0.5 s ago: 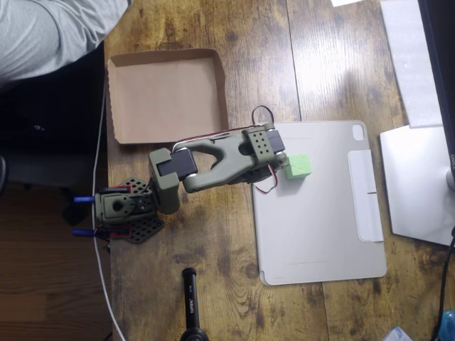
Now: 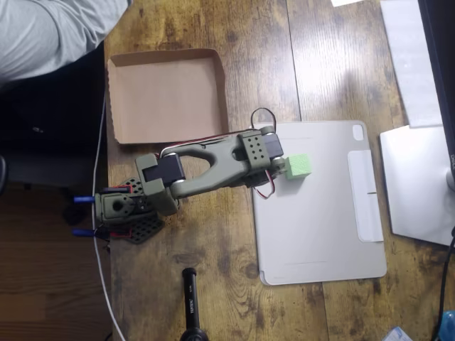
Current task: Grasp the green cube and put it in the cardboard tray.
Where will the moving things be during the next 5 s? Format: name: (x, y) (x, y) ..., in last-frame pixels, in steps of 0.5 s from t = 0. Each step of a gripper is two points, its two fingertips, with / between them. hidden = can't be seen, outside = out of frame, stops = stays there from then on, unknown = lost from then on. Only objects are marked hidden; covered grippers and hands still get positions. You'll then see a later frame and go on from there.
green cube: (298, 166) (298, 166) (298, 166) (298, 166) (298, 166) (300, 165) (301, 164) (305, 164) (305, 164) (300, 163) (272, 156)
olive green robot gripper: (286, 169)/(255, 178) (298, 163)/(266, 172) (310, 157)/(278, 167) (315, 155)/(283, 166) (316, 156)/(284, 167) (313, 157)/(285, 168) (311, 158)/(285, 169) (315, 157)/(292, 168) (313, 158)/(294, 168) (308, 157)/(289, 167) (282, 149)/(262, 161)

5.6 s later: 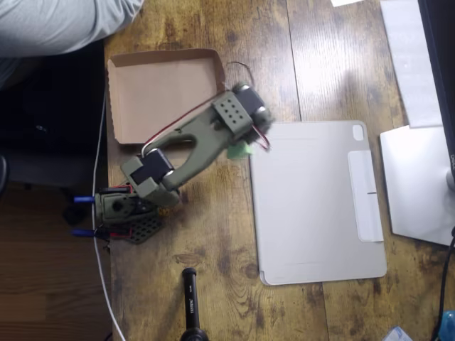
green cube: (240, 147) (216, 134) (193, 120) hidden hidden hidden hidden (200, 110) stops
olive green robot gripper: (250, 140)/(230, 153) (224, 125)/(208, 141) (198, 111)/(186, 129) (208, 112)/(191, 131) (217, 113)/(196, 134) (237, 130)/(212, 147) (263, 157)/(235, 166) (290, 184)/(258, 185) (297, 190)/(264, 190) (292, 182)/(260, 186) (291, 180)/(259, 185)

